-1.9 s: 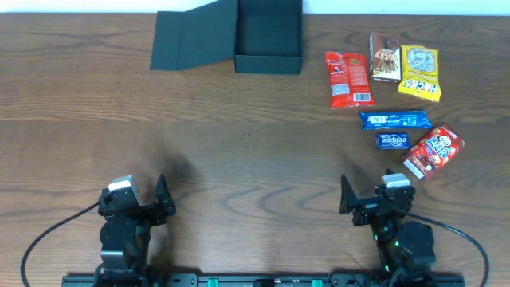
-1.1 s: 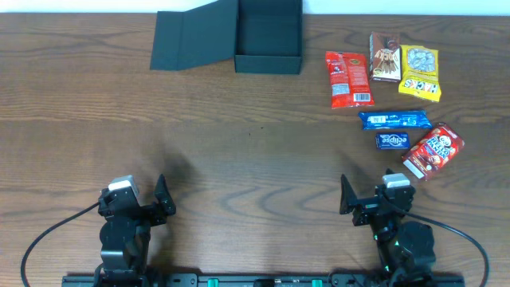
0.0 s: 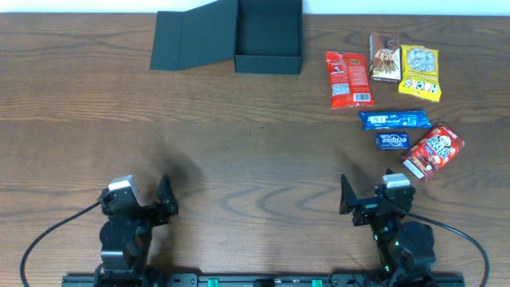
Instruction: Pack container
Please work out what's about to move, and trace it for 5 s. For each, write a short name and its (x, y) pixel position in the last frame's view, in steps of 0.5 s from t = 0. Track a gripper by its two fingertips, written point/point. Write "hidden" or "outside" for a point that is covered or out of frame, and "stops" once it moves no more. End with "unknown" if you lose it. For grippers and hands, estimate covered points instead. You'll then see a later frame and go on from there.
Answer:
dark box with hinged lid: (231, 36) (231, 36) (231, 36) (230, 38) (230, 40) (227, 55) (225, 69) (225, 69) (227, 67) (241, 76) (251, 81)
robot's left gripper: (130, 185)/(166, 176) (184, 178)/(199, 174) (194, 113)/(223, 108) (248, 23)/(282, 23) (262, 45)/(263, 45) (231, 90)/(232, 91) (233, 80)/(233, 80) (241, 107)/(248, 101) (243, 104)/(243, 103) (223, 110)/(223, 110) (224, 114)/(225, 114)

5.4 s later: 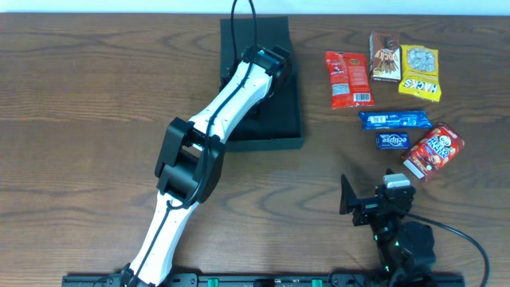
dark box with hinged lid: (260, 85) (268, 88) stops
robot's left gripper: (224, 115)/(225, 115) (230, 117)/(231, 117) (220, 108)/(247, 114) (191, 79)/(230, 81) (179, 84)/(226, 86) (188, 73)/(234, 75) (133, 57)/(178, 50) (128, 61)/(173, 54) stops
robot's right gripper: (345, 176)/(386, 170) (345, 176)/(386, 170) (345, 176)/(386, 170) (345, 175)/(387, 170) (328, 181)/(360, 173) (322, 179)/(339, 173) (343, 71)/(377, 78) (346, 78)/(379, 79) (338, 81)/(370, 83) (338, 85)/(363, 87) (348, 84)/(348, 84)

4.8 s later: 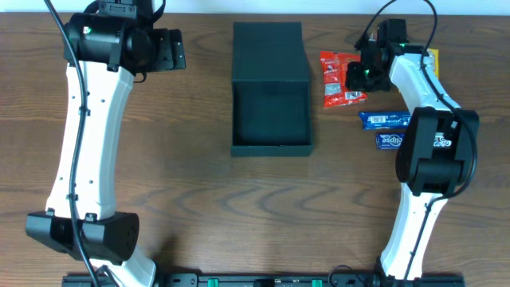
red candy bag: (343, 79) (341, 66) (300, 86) (258, 106) (255, 117) (255, 120) stops
robot's left gripper: (128, 57)/(174, 54) (125, 56)/(171, 54) (107, 57)/(154, 52) (103, 56)/(150, 50) (104, 55)/(151, 49) (139, 78)/(180, 71) (197, 111)/(232, 108) (202, 133)/(229, 132) (199, 138)/(227, 133) (203, 135)/(233, 131) (205, 129)/(235, 124)
robot's right gripper: (348, 84)/(350, 84) (346, 63)/(346, 63) (271, 81)/(272, 81) (256, 111)/(256, 111) (253, 116)/(264, 117) (291, 65)/(322, 68) (427, 62)/(460, 79) (439, 62)/(473, 82) (437, 56)/(468, 72) (413, 57)/(445, 72) (410, 63)/(436, 76)

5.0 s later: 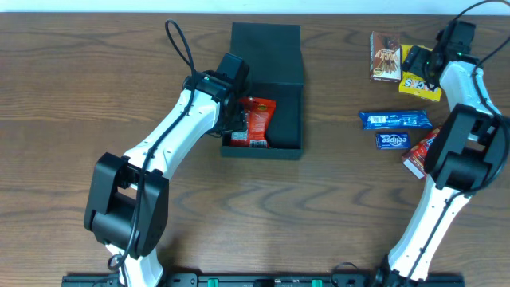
yellow Hacks candy bag: (420, 73) (427, 68) (433, 63) (426, 80) (426, 80) (426, 80) (427, 77) (432, 61) (441, 36) (381, 58) (297, 99)
robot's left gripper: (205, 129)/(235, 124) (204, 130)/(234, 126) (208, 109)/(240, 104) (196, 77)/(229, 71) (194, 76)/(228, 72) (194, 75)/(228, 71) (195, 73)/(228, 69) (195, 73)/(228, 69) (188, 58)/(223, 53) (143, 40)/(178, 30) (127, 40)/(162, 29)
robot's right gripper: (409, 62)/(437, 76) (423, 70)/(423, 70) (442, 48)/(442, 48) outside/(455, 3) (419, 74)/(455, 84) (410, 76)/(444, 85) (419, 76)/(432, 80) (425, 79)/(427, 80) (449, 37)/(452, 38) (346, 37)/(350, 38) (276, 96)/(280, 97)

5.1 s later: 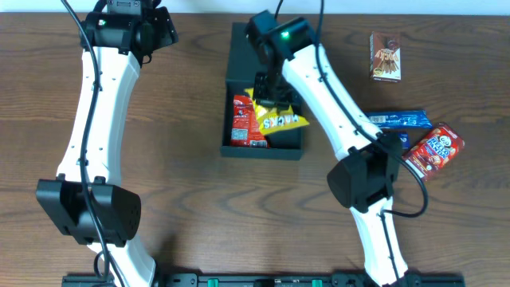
yellow Hacks candy bag: (275, 109) (278, 119) (276, 121) (277, 122) (281, 122) stops
robot's left gripper: (127, 40)/(162, 29) (132, 42)/(167, 31) (132, 44)/(167, 32) (132, 44)/(167, 32) (132, 46)/(167, 35) (132, 47)/(167, 36) (132, 48)/(167, 37) (132, 54)/(167, 43) stops
robot's right gripper: (272, 110)/(276, 111) (276, 126)/(279, 127) (274, 125)/(277, 126) (276, 124)/(279, 124) (277, 123)/(290, 126) (284, 82)/(284, 82) (278, 129)/(278, 129) (277, 116)/(277, 116) (276, 105)/(276, 105) (276, 108)/(276, 108) (378, 59)/(378, 59)

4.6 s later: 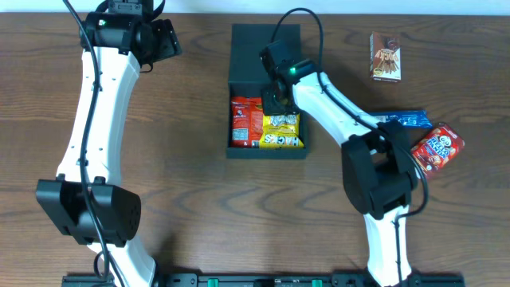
brown biscuit stick box: (385, 57) (385, 57) (385, 57) (385, 57) (385, 57) (385, 57) (385, 57) (386, 56) (379, 49) (364, 48) (344, 52)
robot's left gripper: (132, 54)/(167, 43) (132, 54)/(167, 43) (132, 49)/(168, 38) (132, 53)/(168, 42) (132, 53)/(168, 42) (132, 53)/(168, 42) (132, 53)/(168, 43) (132, 53)/(168, 43) (132, 52)/(168, 43) (125, 50)/(163, 41) (115, 41)/(153, 32)
robot's right gripper: (279, 107)/(279, 107) (408, 77)/(408, 77) (422, 50)/(458, 72) (380, 48)/(414, 61) (377, 53)/(410, 65) (372, 56)/(405, 65) (371, 60)/(404, 69) (370, 64)/(396, 71) (363, 61)/(384, 66) (343, 29)/(367, 32) (293, 40)/(318, 38)

